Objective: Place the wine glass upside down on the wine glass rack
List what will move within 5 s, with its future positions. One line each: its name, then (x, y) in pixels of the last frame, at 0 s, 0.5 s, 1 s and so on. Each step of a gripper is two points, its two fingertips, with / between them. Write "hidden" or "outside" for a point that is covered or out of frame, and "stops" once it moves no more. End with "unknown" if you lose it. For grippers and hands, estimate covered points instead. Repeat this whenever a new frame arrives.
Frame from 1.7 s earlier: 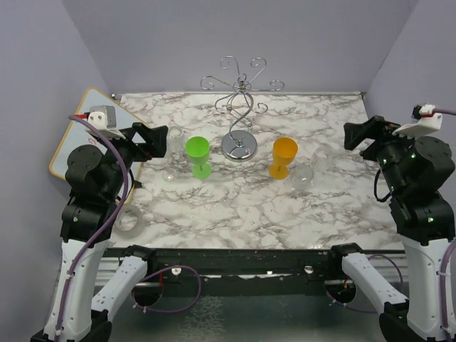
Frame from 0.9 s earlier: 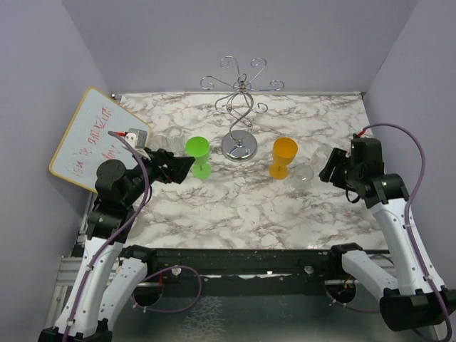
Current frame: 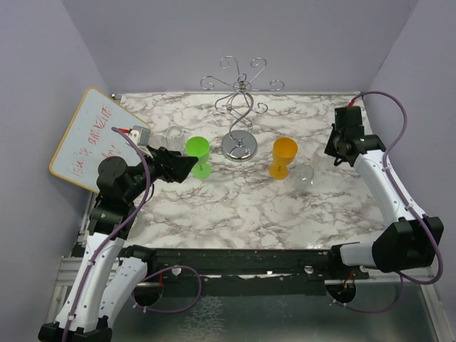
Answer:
tall clear wine glass: (320, 162) (323, 153) (325, 144) (333, 133) (341, 122) (346, 116) (345, 114) (343, 110) (326, 110) (307, 122) (308, 143)
robot's left gripper: (182, 152)/(197, 157) (181, 151)/(197, 156) (189, 146)/(205, 152) (218, 136)/(225, 139) (276, 127)/(287, 120) (316, 108)/(331, 100) (322, 84)/(330, 79) (324, 78)/(325, 78) (317, 71)/(319, 71) (297, 83)/(299, 83) (303, 118)/(304, 119)
robot's right gripper: (331, 150)/(335, 151) (331, 155)/(332, 155) (343, 145)/(345, 145) (355, 132)/(357, 132) (375, 133)/(376, 133) (365, 129)/(365, 130) (366, 128)/(366, 128) (363, 129)/(363, 129) (356, 142)/(361, 144) (341, 151)/(353, 154) (307, 157)/(313, 141)

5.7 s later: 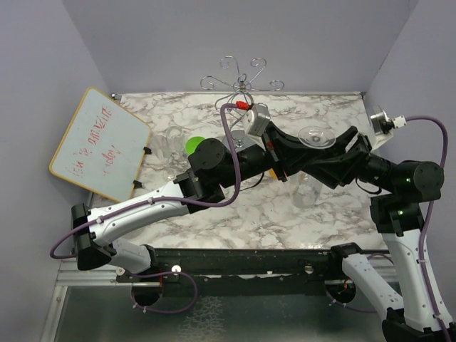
tall clear wine glass: (309, 173) (311, 166) (312, 157) (313, 148) (302, 129) (291, 111) (280, 100) (276, 101) (273, 105) (272, 111) (273, 113)
robot's left gripper: (323, 145)/(324, 147) (323, 146)/(324, 148) (321, 148)/(324, 152) (271, 137)/(291, 156) (195, 133)/(226, 142) (207, 134)/(239, 141) (214, 136)/(244, 142) (217, 138)/(247, 143) (220, 138)/(250, 144) (222, 138)/(253, 144) (224, 139)/(255, 145)
robot's right gripper: (301, 162)/(300, 151) (301, 162)/(301, 157) (302, 162)/(302, 161) (308, 132)/(308, 131) (304, 106)/(305, 106) (289, 97)/(290, 97) (275, 91)/(276, 91) (268, 93)/(269, 92) (265, 99)/(265, 98) (264, 105)/(264, 104) (265, 109)/(266, 108)

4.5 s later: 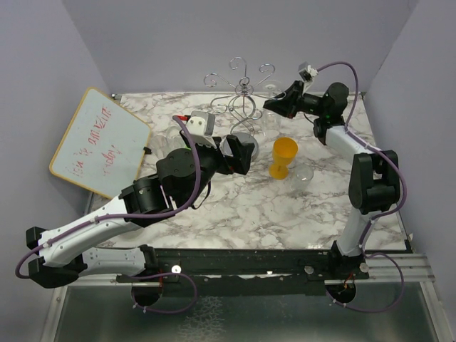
robot's left gripper: (222, 138)/(253, 144) (224, 139)/(255, 145) (225, 141)/(255, 147) (224, 142)/(254, 147) (224, 142)/(254, 147) (224, 142)/(254, 148) (218, 145)/(248, 153) (217, 171)/(244, 179) (224, 184)/(249, 188) (227, 184)/(250, 184) (228, 184)/(251, 182)
robot's right gripper: (264, 105)/(264, 104) (265, 109)/(265, 108) (268, 109)/(268, 108) (273, 101)/(274, 100) (273, 101)/(275, 99) (272, 112)/(279, 104) (288, 120)/(300, 114) (305, 146)/(319, 150) (298, 153)/(308, 157) (292, 149)/(296, 151) (296, 153)/(296, 153)

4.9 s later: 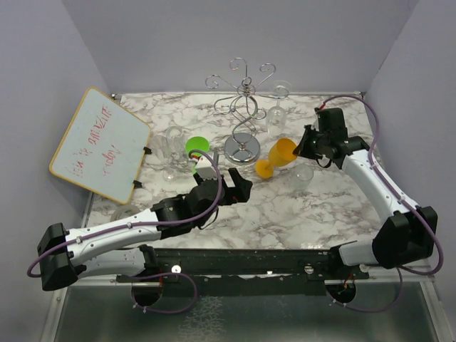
orange wine glass: (277, 157) (273, 163) (268, 168) (267, 173) (267, 172) (273, 172) (278, 162) (269, 170) (266, 178) (270, 182) (276, 178)
robot's left gripper: (227, 184)/(251, 183) (232, 185)/(250, 173) (245, 186)/(256, 168) (248, 178)/(252, 164) (254, 165)/(255, 162) (260, 156)/(260, 155) (274, 143)/(274, 143) (274, 150)/(274, 150) (277, 170)/(277, 170) (281, 173)/(281, 173) (285, 172)/(285, 172)
robot's right gripper: (295, 153)/(295, 153) (294, 169)/(294, 169) (293, 164)/(293, 164) (290, 170)/(290, 170) (292, 171)/(292, 171) (290, 179)/(294, 173) (297, 187)/(306, 180) (302, 183)/(313, 178) (298, 156)/(302, 163) (291, 157)/(292, 162) (290, 161)/(290, 162)

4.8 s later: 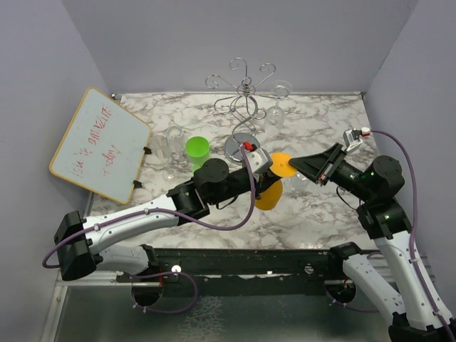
orange wine glass: (274, 182) (281, 171) (297, 152) (311, 114) (298, 64) (283, 59) (269, 66) (254, 73) (262, 74) (270, 75) (274, 72)
robot's left gripper: (284, 173)/(284, 173) (284, 169)/(286, 173) (260, 162)/(279, 183) (222, 149)/(249, 164) (203, 138)/(233, 148) (201, 143)/(231, 150) (198, 147)/(228, 152) (195, 147)/(225, 152) (192, 148)/(222, 152) stops
robot's right gripper: (290, 161)/(290, 162) (290, 161)/(290, 161) (303, 142)/(303, 142) (324, 102)/(324, 102) (302, 52)/(302, 52) (273, 29)/(273, 29) (256, 48)/(256, 48) (254, 61)/(254, 61) (256, 66)/(256, 66) (268, 60)/(268, 60) (272, 56)/(272, 56)

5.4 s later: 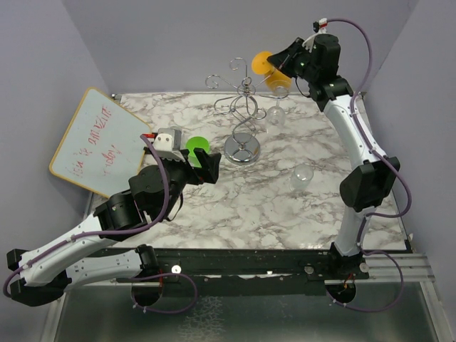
orange wine glass: (273, 74) (269, 86) (265, 86) stops
short clear wine glass: (301, 180) (301, 180) (301, 180) (301, 180) (301, 180) (300, 179) (299, 178) (295, 178) (284, 181) (279, 158) (273, 156)
robot's left gripper: (190, 150)/(219, 154) (190, 150)/(219, 154) (189, 152)/(218, 157) (201, 164)/(228, 172) (212, 177)/(238, 182) (217, 176)/(243, 179) (219, 174)/(245, 177) (225, 173)/(251, 178) (229, 180)/(253, 178) (239, 180)/(253, 165) (254, 181)/(261, 161)
robot's right gripper: (268, 59)/(268, 59) (265, 53)/(273, 57) (279, 63)/(290, 67) (314, 131)/(328, 134) (297, 179)/(307, 180) (292, 171)/(301, 172) (290, 166)/(299, 167) (291, 170)/(291, 170) (287, 171)/(287, 171) (285, 160)/(285, 160) (282, 159)/(282, 159)

